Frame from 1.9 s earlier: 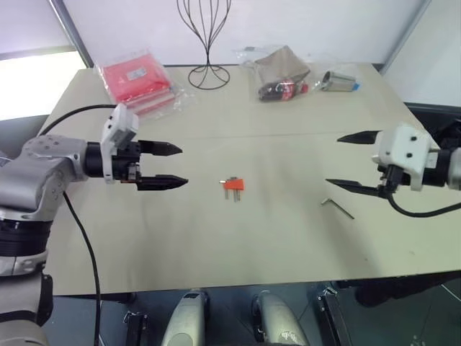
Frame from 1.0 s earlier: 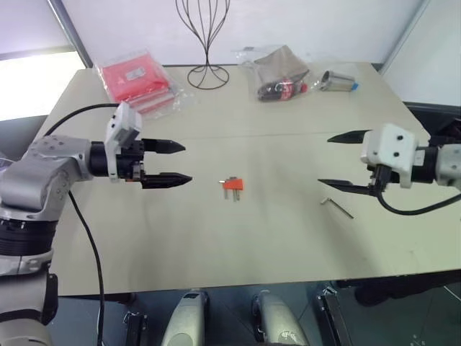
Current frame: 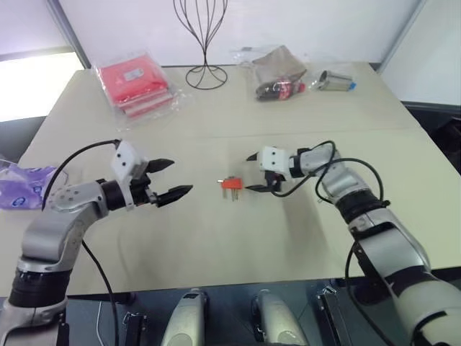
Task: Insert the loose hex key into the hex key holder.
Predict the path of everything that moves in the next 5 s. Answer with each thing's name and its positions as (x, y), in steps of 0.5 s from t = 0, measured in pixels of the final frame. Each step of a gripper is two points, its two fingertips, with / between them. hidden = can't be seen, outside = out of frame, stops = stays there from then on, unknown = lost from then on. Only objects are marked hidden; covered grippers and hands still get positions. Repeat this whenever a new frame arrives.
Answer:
orange hex key holder: (233, 186) (232, 186) (229, 186) (227, 185) (230, 180) (234, 176) (235, 156) (237, 140) (234, 141) (231, 142) (230, 143)
left gripper: (174, 162)/(193, 186) (171, 163)/(190, 187) (171, 159)/(190, 183) (172, 158)/(191, 183) (174, 157)/(193, 180) (175, 155)/(195, 177) (192, 139)/(210, 159) (217, 125)/(231, 144) (225, 127)/(237, 147) (227, 131)/(236, 147) (229, 135)/(234, 144)
right gripper: (246, 160)/(245, 187) (242, 163)/(242, 189) (239, 165)/(239, 191) (236, 166)/(234, 191) (238, 166)/(237, 186) (241, 165)/(240, 180) (243, 147)/(243, 160) (245, 131)/(245, 144) (243, 133)/(243, 145) (239, 133)/(239, 146) (238, 133)/(238, 147)

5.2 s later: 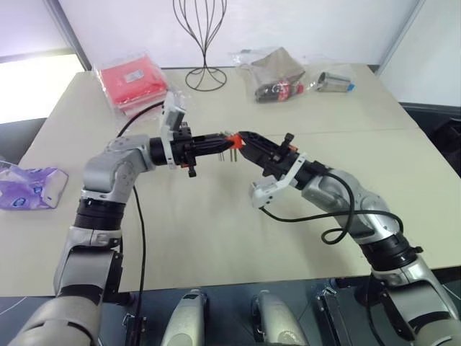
orange hex key holder: (230, 143) (230, 146) (231, 148) stops
metal hex key: hidden hidden (336, 207) (336, 207) (336, 206) (324, 184) (278, 107) (247, 113) (241, 119) (235, 125) (232, 128)
left gripper: (230, 137)/(234, 143) (230, 139)/(234, 145) (230, 142)/(235, 148) stops
right gripper: (238, 133)/(238, 146) (243, 132)/(241, 161) (330, 154)/(314, 185) (335, 184)/(324, 215) (328, 185)/(321, 205) (318, 173)/(316, 176) (282, 95)/(278, 99) (250, 98)/(247, 103) (243, 103)/(240, 109) (237, 109)/(234, 115) (233, 113)/(230, 119)

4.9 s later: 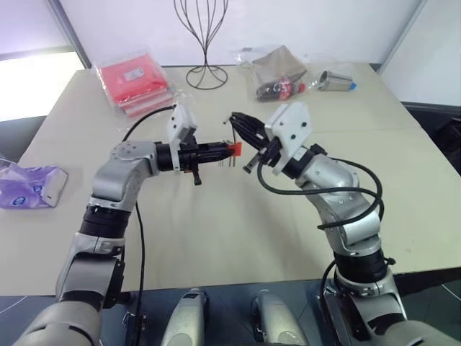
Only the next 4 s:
orange hex key holder: (230, 151) (230, 151) (230, 151) (230, 151) (232, 149) (264, 159) (286, 184) (286, 194) (282, 194)
metal hex key: (232, 128) (234, 129) (234, 130) (237, 135) (238, 153) (270, 161) (292, 187) (292, 197) (289, 196)
left gripper: (230, 146)/(235, 151) (230, 146)/(235, 151) (230, 146)/(235, 151) (230, 146)/(236, 151) (231, 143)/(236, 149) (263, 153)/(267, 158) (286, 178)/(290, 182) (288, 187)/(289, 191) (287, 185)/(285, 190)
right gripper: (233, 112)/(230, 118) (235, 114)/(232, 120) (235, 114)/(232, 120) (238, 119)/(235, 125) (250, 133)/(230, 156) (329, 160)/(307, 183) (347, 153)/(321, 177) stops

